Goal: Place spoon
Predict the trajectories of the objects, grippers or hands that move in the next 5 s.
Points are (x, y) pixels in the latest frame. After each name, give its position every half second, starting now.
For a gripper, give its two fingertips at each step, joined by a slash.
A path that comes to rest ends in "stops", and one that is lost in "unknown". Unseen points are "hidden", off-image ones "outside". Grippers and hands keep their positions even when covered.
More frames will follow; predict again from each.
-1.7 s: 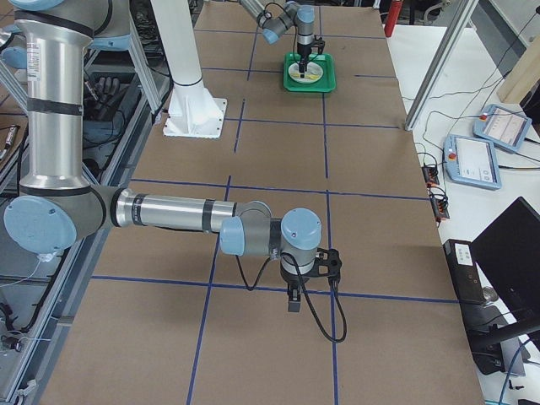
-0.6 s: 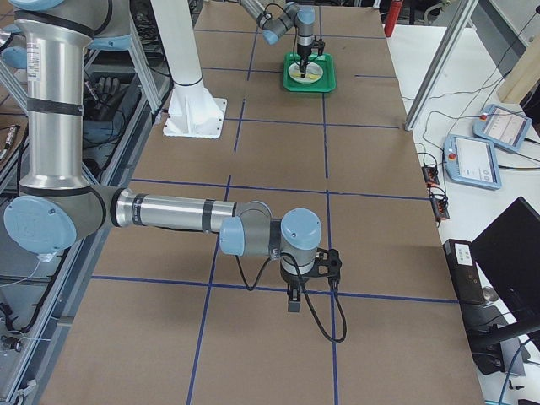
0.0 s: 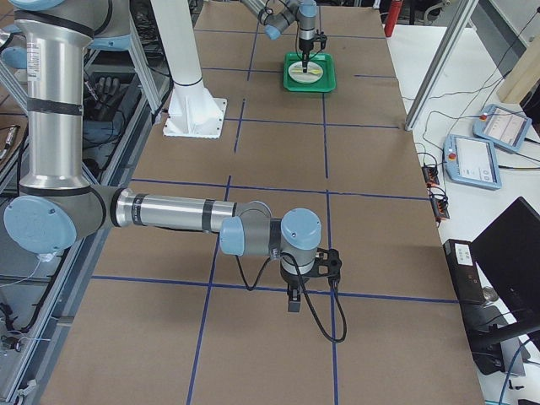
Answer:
yellow spoon: (305, 71) (305, 76) (306, 82) (307, 85) stops
right gripper: (305, 72)/(305, 70) (305, 78)/(305, 76) (305, 84)/(305, 82) (305, 86)/(305, 84) (305, 87)/(305, 84) (310, 71)/(310, 68) (315, 55)/(315, 52) (319, 41)/(319, 39) outside outside outside

